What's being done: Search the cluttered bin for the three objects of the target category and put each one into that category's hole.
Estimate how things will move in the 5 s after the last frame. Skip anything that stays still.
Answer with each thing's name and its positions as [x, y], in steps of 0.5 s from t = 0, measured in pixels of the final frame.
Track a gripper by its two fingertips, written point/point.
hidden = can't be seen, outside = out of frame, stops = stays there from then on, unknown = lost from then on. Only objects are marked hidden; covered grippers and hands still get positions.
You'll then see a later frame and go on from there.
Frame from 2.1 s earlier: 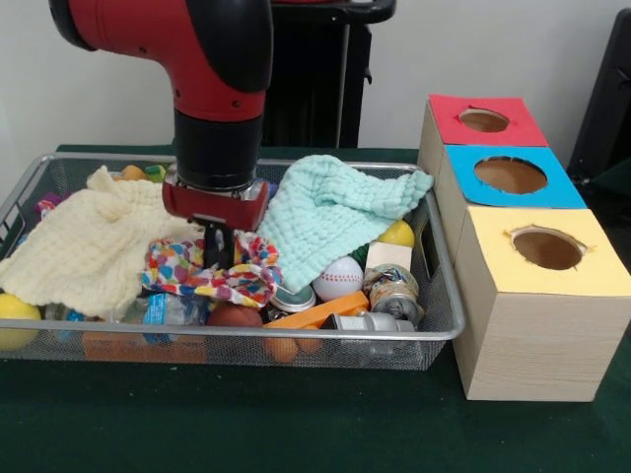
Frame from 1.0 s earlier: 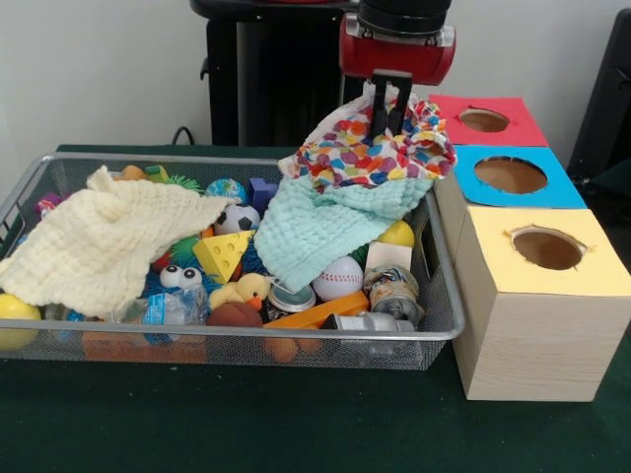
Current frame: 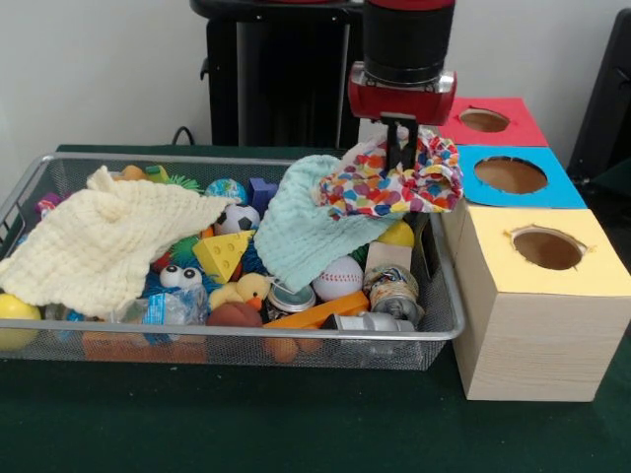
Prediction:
crumpled polka-dot paper: [392, 177] [421, 172] [431, 166] [432, 164] [436, 159] [452, 146] [462, 149] [444, 160] [367, 192] [277, 237] [256, 259]
gripper: [394, 172]/[394, 172] [438, 168]/[438, 168] [441, 159]/[441, 159] [438, 159]/[438, 159] [437, 151]/[437, 151] [434, 125]/[434, 125] [433, 132]/[433, 132] [424, 151]/[424, 151] [342, 179]/[342, 179] [205, 218]/[205, 218] [212, 240]/[212, 240]

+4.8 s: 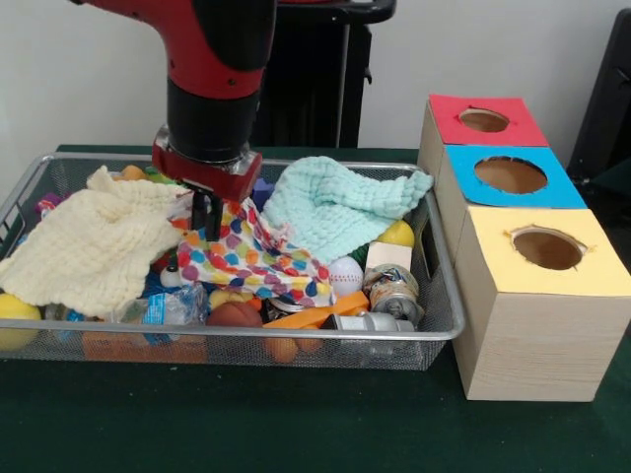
crumpled polka-dot paper: [246, 255] [270, 264] [284, 268] [292, 268] [298, 274] [308, 284] [316, 285] [337, 272] [386, 217] [406, 199] [410, 196]
gripper: [198, 234]/[198, 234] [230, 246]/[229, 246] [265, 257]/[230, 249] [282, 261]/[246, 255] [307, 278]/[270, 274] [319, 310]/[283, 306] [310, 308]/[310, 308] [337, 299]/[337, 299] [393, 211]/[393, 211] [414, 190]/[414, 190] [416, 198]/[416, 198]

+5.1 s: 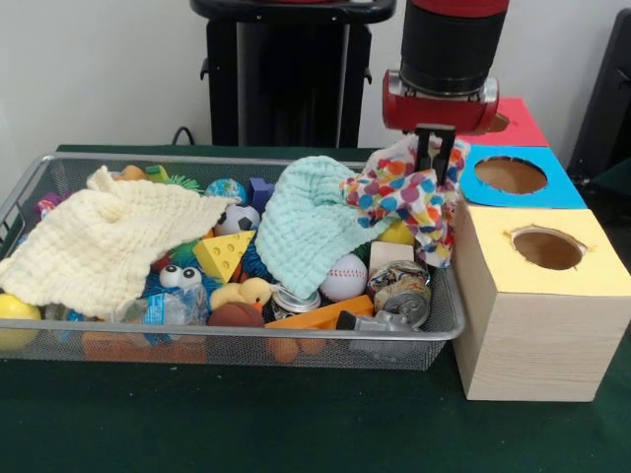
crumpled polka-dot paper: [412, 193] [433, 149] [454, 148] [474, 170] [486, 173] [513, 186] [525, 198] [524, 216] [527, 227] [528, 243] [528, 245]
gripper: [423, 181]/[423, 181] [445, 133]/[445, 133] [475, 138]/[475, 138] [492, 182]/[492, 182] [501, 198]/[501, 198] [530, 211]/[530, 211] [552, 218]/[552, 218] [535, 250]/[535, 250] [531, 271]/[531, 271] [519, 289]/[519, 289] [520, 298]/[520, 298]

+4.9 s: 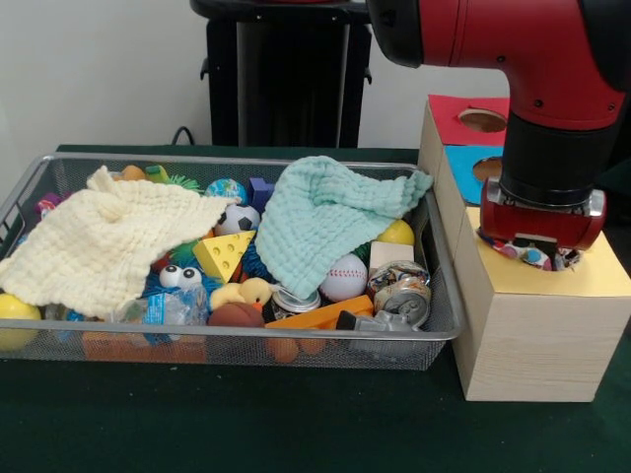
crumpled polka-dot paper: [528, 245] [526, 245] [524, 244] [524, 241] [521, 238] [525, 237] [527, 237] [528, 235] [529, 228] [529, 226] [512, 219]
gripper: [520, 296]/[520, 296] [520, 298]/[520, 298] [540, 299]/[515, 295] [540, 297]/[515, 294] [548, 277]/[515, 272] [549, 273]/[514, 268] [522, 267]/[522, 267] [523, 262]/[523, 262] [527, 251]/[527, 251] [526, 245]/[524, 245] [538, 250]/[495, 243]

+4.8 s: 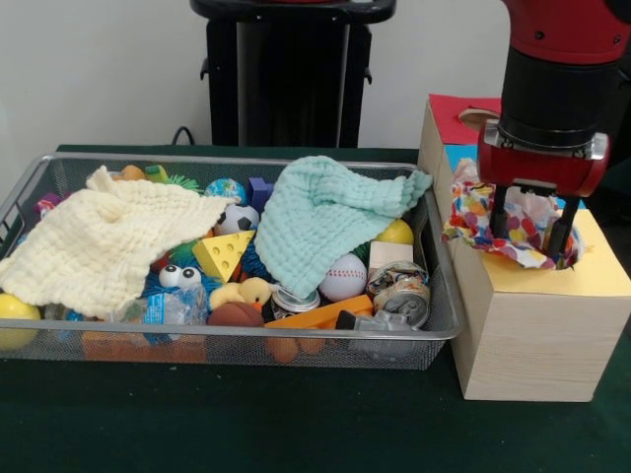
gripper: [539, 250]/[495, 243] [539, 251]/[496, 244] [540, 253]/[496, 246] [546, 256]/[502, 249] [558, 237]/[514, 231] [592, 205]/[545, 200] [595, 191]/[547, 186] [582, 128]/[533, 123] [551, 89]/[500, 82] [505, 102]/[457, 93] [458, 124]/[413, 113]

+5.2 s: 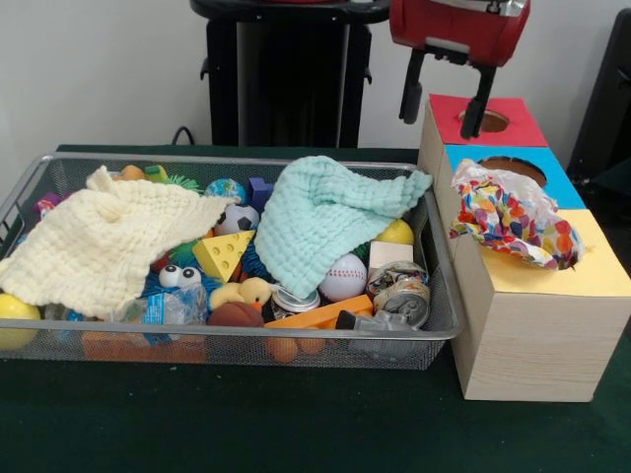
crumpled polka-dot paper: [515, 214] [515, 214] [515, 214] [515, 214] [515, 214] [515, 216] [517, 217] [523, 219] [539, 227] [554, 243] [553, 244]
gripper: [451, 132]/[407, 121] [451, 157]/[408, 146] [472, 165]/[430, 156] [482, 174]/[440, 166] [487, 200]/[444, 193] [490, 210]/[448, 203] [475, 211]/[475, 211] [486, 207]/[486, 207] [537, 214]/[537, 214] [571, 262]/[571, 262] [578, 262]/[578, 262]

